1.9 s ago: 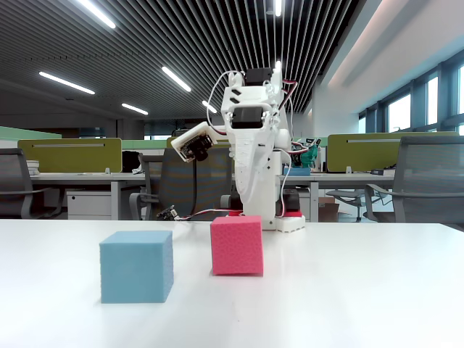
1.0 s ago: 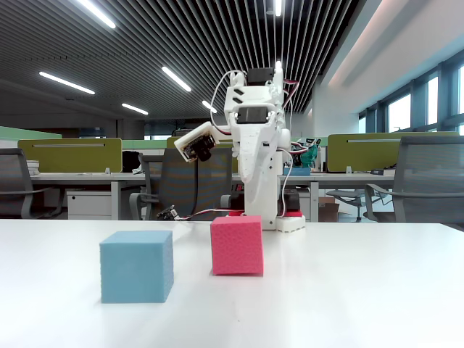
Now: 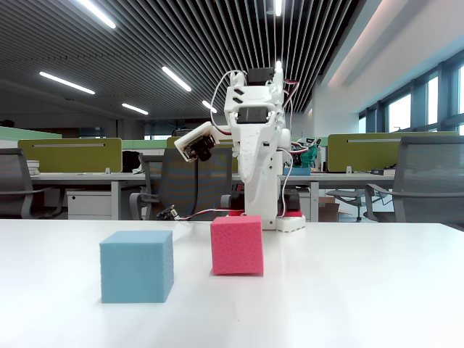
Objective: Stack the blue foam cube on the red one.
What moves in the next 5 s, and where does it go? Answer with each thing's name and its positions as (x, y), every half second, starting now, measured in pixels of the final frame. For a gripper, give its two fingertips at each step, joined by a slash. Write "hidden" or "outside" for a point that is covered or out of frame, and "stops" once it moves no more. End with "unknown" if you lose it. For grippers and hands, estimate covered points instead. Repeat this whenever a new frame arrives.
blue foam cube: (137, 266) (137, 266) (137, 266) (137, 266) (137, 266) (136, 266) (136, 267) (140, 262) (146, 182) (211, 131) (232, 165)
white robot gripper: (246, 182)/(249, 201) (233, 171)/(241, 199) (200, 127)/(221, 166) (149, 134)/(184, 168) (123, 188)/(161, 202) (117, 231)/(154, 230) (109, 260)/(147, 250) (118, 257)/(150, 246) (125, 166)/(160, 171) (199, 112)/(214, 123) (221, 153)/(229, 160)

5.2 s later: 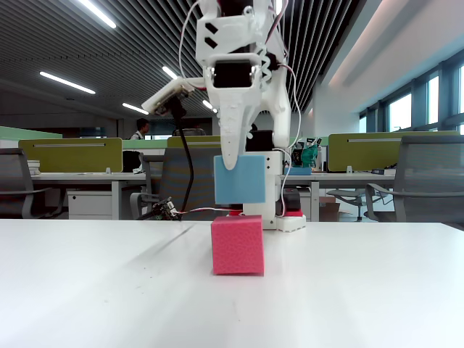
blue foam cube: (240, 179) (239, 190) (236, 197) (231, 197) stops
white robot gripper: (230, 169)/(236, 175) (228, 179)/(235, 184) (226, 182)/(234, 188) (223, 172)/(233, 183) (228, 133)/(236, 165) (285, 82)/(273, 123) (288, 149)/(276, 168) (279, 180)/(270, 197) (278, 178)/(269, 199) (279, 171)/(268, 196) (279, 171)/(268, 196)

